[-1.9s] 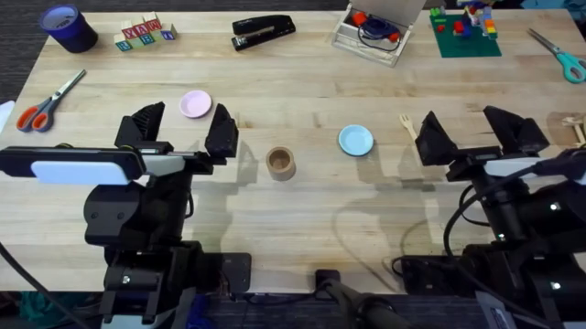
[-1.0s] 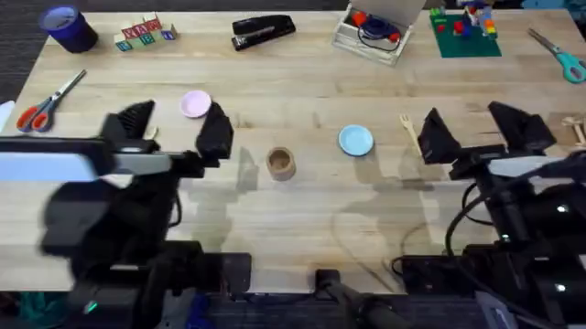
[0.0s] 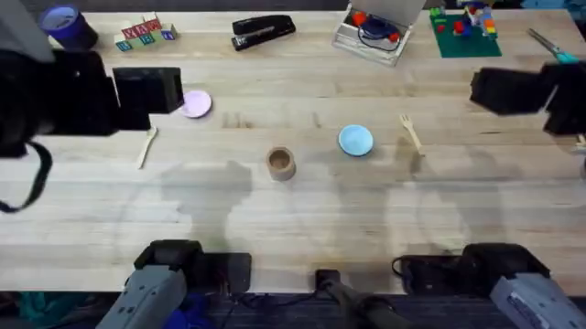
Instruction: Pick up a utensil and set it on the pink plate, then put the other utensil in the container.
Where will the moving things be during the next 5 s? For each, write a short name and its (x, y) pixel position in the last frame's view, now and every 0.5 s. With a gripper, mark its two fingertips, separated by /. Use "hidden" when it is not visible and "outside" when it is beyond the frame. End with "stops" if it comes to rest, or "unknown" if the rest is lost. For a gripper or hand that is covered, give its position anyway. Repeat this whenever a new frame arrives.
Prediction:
left gripper: (99, 55)/(179, 70) (101, 58)/(174, 73) (103, 62)/(169, 76) (103, 62)/(169, 76) (108, 83)/(172, 90) (115, 106)/(174, 110) (122, 128)/(175, 130) (129, 151)/(177, 150) (134, 147)/(178, 148) (136, 149)/(176, 149) (140, 149)/(172, 149)
right gripper: (474, 76)/(544, 67) (471, 71)/(536, 58) (467, 66)/(528, 48) stops

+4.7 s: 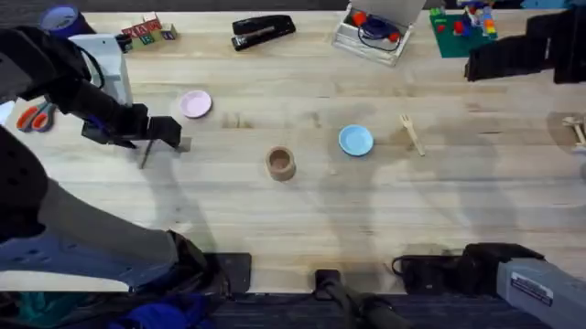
small wooden spoon: (147, 146) (150, 147) (153, 148) (153, 139) (159, 107) (184, 86) (192, 91) (197, 99) (198, 101) stops
left gripper: (136, 149)/(176, 149) (142, 149)/(169, 149) (147, 149)/(162, 149) (149, 141)/(155, 141) (155, 109)/(161, 110) (180, 89)/(186, 91) (188, 91)/(194, 92) (193, 99)/(199, 101) (194, 101)/(200, 103) (193, 104)/(203, 106) (189, 104)/(207, 108)

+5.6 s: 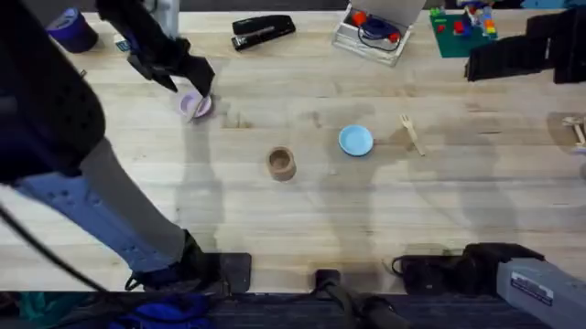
left gripper: (177, 91)/(205, 97) (163, 84)/(208, 95) (170, 103)/(219, 116) (185, 112)/(229, 135) (195, 103)/(228, 149) (207, 109)/(231, 166) (221, 124)/(237, 184) (227, 129)/(240, 191) stops
right gripper: (467, 68)/(528, 50) (467, 68)/(528, 50) (467, 68)/(528, 50) (467, 68)/(528, 50) (467, 68)/(528, 50) (467, 68)/(528, 51) (467, 69)/(528, 52) (454, 98)/(514, 87) (428, 126)/(479, 118) (405, 134)/(447, 126) (396, 134)/(436, 125)

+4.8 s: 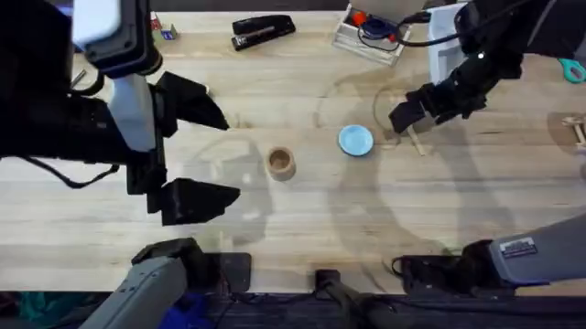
small wooden fork: (413, 134) (413, 134) (413, 134) (413, 134) (416, 134) (420, 133) (430, 111) (435, 78) (410, 64) (392, 46) (373, 40)
right gripper: (396, 133)/(436, 124) (396, 135)/(436, 126) (395, 137)/(433, 128) (401, 137)/(428, 130) (410, 135)/(422, 132) (416, 132)/(423, 130) (426, 111)/(433, 110) (431, 86)/(438, 84) (406, 70)/(411, 67) (388, 57)/(393, 52) (370, 48)/(374, 43)

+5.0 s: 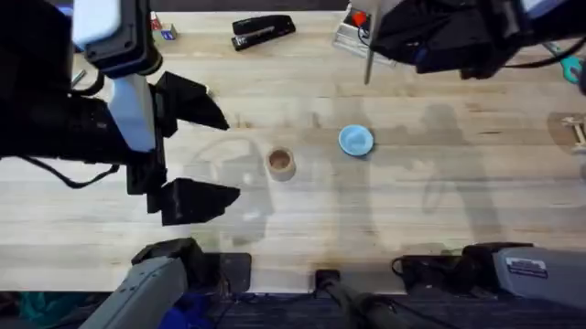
small wooden fork: (373, 40) (325, 68) (314, 75) (302, 82) (287, 107) (280, 123) (276, 133) (275, 136) (274, 139) stops
right gripper: (370, 48)/(374, 43) (323, 80)/(326, 72) (313, 85)/(315, 79) (302, 91)/(303, 86) (287, 114)/(288, 108) (280, 129)/(280, 123) (276, 139)/(276, 133) (275, 142)/(275, 135) stops

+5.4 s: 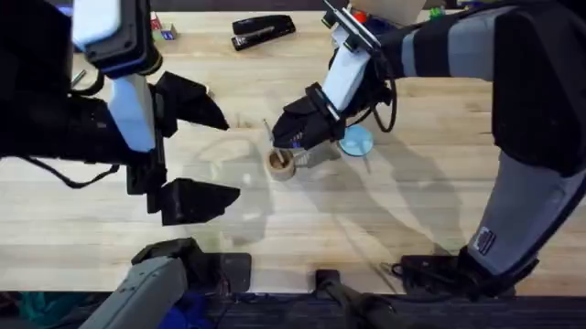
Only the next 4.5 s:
small wooden fork: (274, 142) (274, 143) (275, 145) (275, 150) (272, 159) (270, 164) stops
right gripper: (274, 146)/(273, 140) (274, 147)/(273, 140) (275, 149)/(273, 140) (279, 159)/(269, 137) (277, 165)/(266, 133) (274, 167)/(264, 131) (280, 151)/(261, 115) (295, 128)/(274, 90) (319, 112)/(311, 69) (357, 106)/(367, 58)

